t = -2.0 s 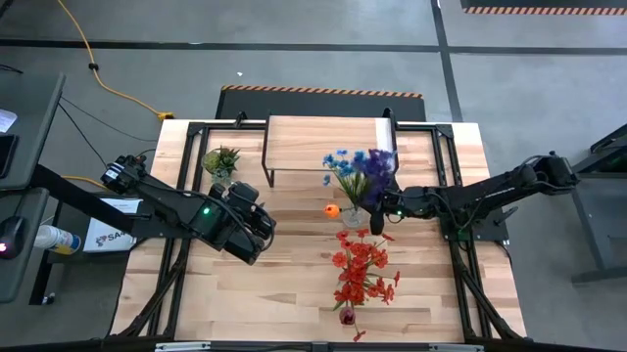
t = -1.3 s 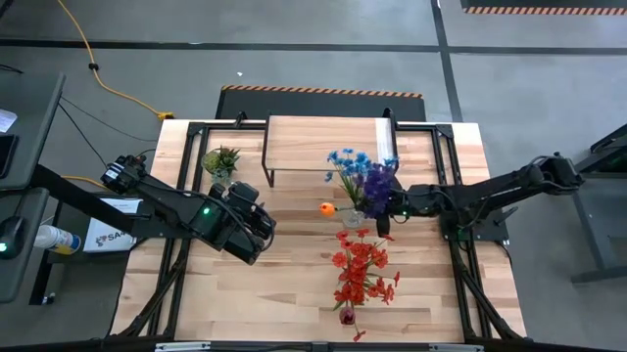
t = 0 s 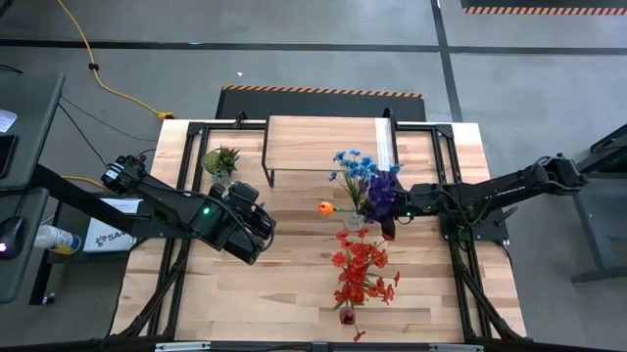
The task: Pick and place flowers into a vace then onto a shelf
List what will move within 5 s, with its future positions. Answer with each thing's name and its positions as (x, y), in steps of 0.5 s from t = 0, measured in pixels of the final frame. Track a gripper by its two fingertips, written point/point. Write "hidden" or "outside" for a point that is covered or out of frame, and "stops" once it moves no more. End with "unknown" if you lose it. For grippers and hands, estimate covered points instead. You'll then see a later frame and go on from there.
purple flower bunch: (379, 197) (379, 197) (383, 195) (380, 196) (376, 203) (372, 209) (368, 208) stops
robot's left gripper: (251, 195)/(264, 203) (251, 195)/(264, 204) (251, 195)/(264, 204) (251, 195)/(264, 204) (251, 195)/(264, 204) (251, 196)/(265, 204) (251, 195)/(264, 204) (251, 196)/(265, 204) (254, 205)/(267, 214) (275, 231)/(284, 244) (288, 265)/(296, 278)
robot's right gripper: (357, 211)/(358, 205) (357, 210)/(358, 205) (362, 210)/(363, 204) (361, 210)/(363, 202) (363, 222)/(364, 210) (370, 219)/(369, 208) (384, 223)/(380, 212) (395, 223)/(389, 213) (413, 216)/(402, 206) (426, 217)/(410, 206) (431, 220)/(414, 208)

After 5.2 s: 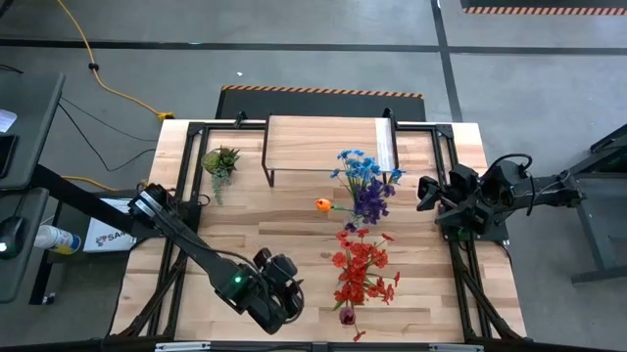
robot's left gripper: (294, 268)/(303, 281) (309, 276)/(317, 290) (322, 275)/(330, 288) (326, 279)/(334, 292) (327, 281)/(335, 294) (328, 281)/(340, 300) (327, 276)/(341, 299) (332, 272)/(345, 295) (337, 267)/(350, 290) (344, 263)/(356, 287) (346, 267)/(358, 291)

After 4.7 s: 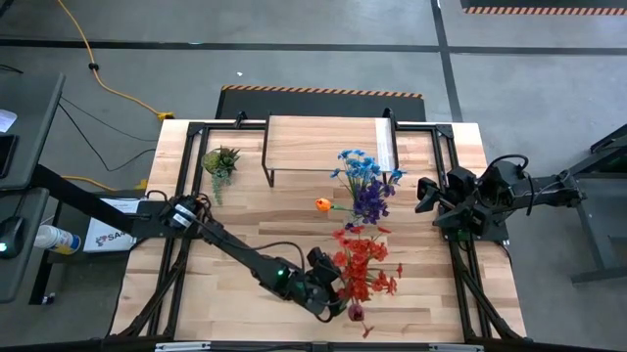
red flower bunch: (362, 269) (362, 269) (359, 263) (356, 255) (353, 260) (351, 273) (350, 279) (332, 258) (295, 215) (262, 159) (265, 96)
maroon tulip: (355, 310) (355, 310) (353, 302) (350, 291) (347, 297) (343, 316) (338, 333) (314, 321) (270, 285) (237, 223) (246, 145)
clear glass vase: (350, 283) (350, 283) (350, 283) hidden hidden hidden hidden hidden (312, 250) (301, 208) (296, 157)
robot's left gripper: (344, 263)/(356, 287) (346, 266)/(358, 289) (349, 266)/(360, 287) (351, 270)/(358, 283) (350, 273)/(356, 287) (347, 278)/(354, 293) (347, 282)/(355, 300) (345, 271)/(354, 291) (322, 234)/(332, 253) (295, 181)/(307, 199) (291, 126)/(304, 140)

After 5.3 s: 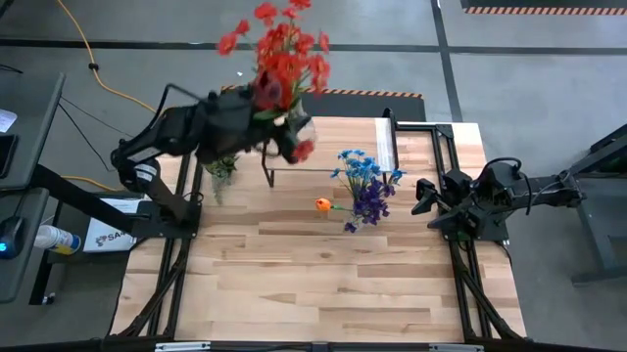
red flower bunch: (283, 61) (287, 28) (289, 14) (309, 28) (317, 52) (307, 65) (300, 76) (295, 89) (297, 91) (295, 92) (296, 97)
maroon tulip: (269, 95) (265, 52) (266, 36) (295, 53) (306, 72) (296, 85) (289, 98) (283, 110) (286, 111) (284, 113) (284, 117)
clear glass vase: (299, 128) (296, 100) (291, 89) (299, 99) (303, 112) (297, 120) (294, 129) (292, 140) (294, 142) stops
robot's left gripper: (297, 104)/(309, 116) (291, 70)/(303, 80) (285, 56)/(297, 66) (300, 77)/(310, 86) (304, 92)/(313, 100) (301, 99)/(310, 107) (289, 110)/(297, 118) (292, 118)/(300, 127) (292, 121)/(300, 130) (293, 122)/(301, 131) (292, 125)/(302, 136)
robot's right gripper: (425, 226)/(409, 214) (425, 225)/(409, 215) (425, 225)/(409, 215) (425, 225)/(409, 214) (425, 225)/(409, 215) (425, 225)/(409, 215) (419, 217)/(405, 207) (416, 212)/(404, 202) stops

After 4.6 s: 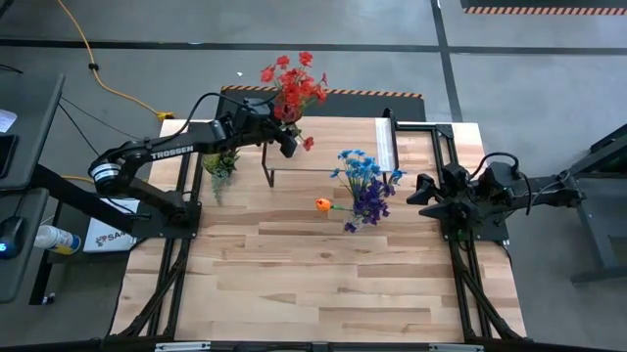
maroon tulip: (284, 113) (284, 118) (284, 119) (284, 119) (284, 119) (284, 119) (284, 119) (288, 125) (305, 130) stops
robot's left gripper: (293, 122)/(301, 131) (292, 126)/(302, 137) (291, 126)/(301, 137) (291, 126)/(301, 137) (291, 125)/(301, 136) (288, 122)/(303, 138) (287, 120)/(301, 134) (285, 119)/(298, 135) (278, 132)/(287, 153) (260, 146)/(264, 171) (259, 177)/(256, 206)

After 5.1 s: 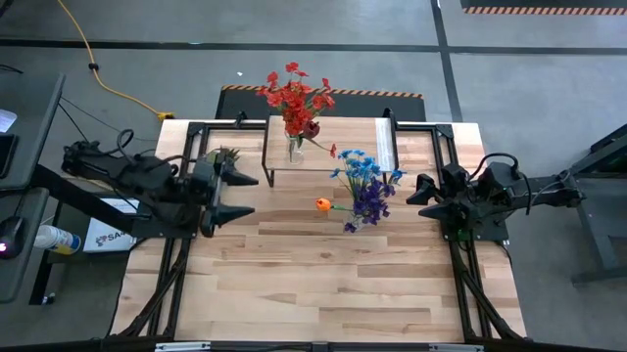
robot's left gripper: (258, 181)/(254, 210) (259, 207)/(253, 237) (265, 218)/(263, 245) (259, 222)/(258, 249) (255, 222)/(256, 249) stops
robot's right gripper: (416, 213)/(404, 203) (410, 217)/(400, 208) (409, 228)/(401, 221) (407, 236)/(402, 229) (390, 242)/(392, 230) (379, 236)/(385, 224) (374, 227)/(381, 214) (370, 228)/(378, 211) (367, 235)/(376, 215) stops

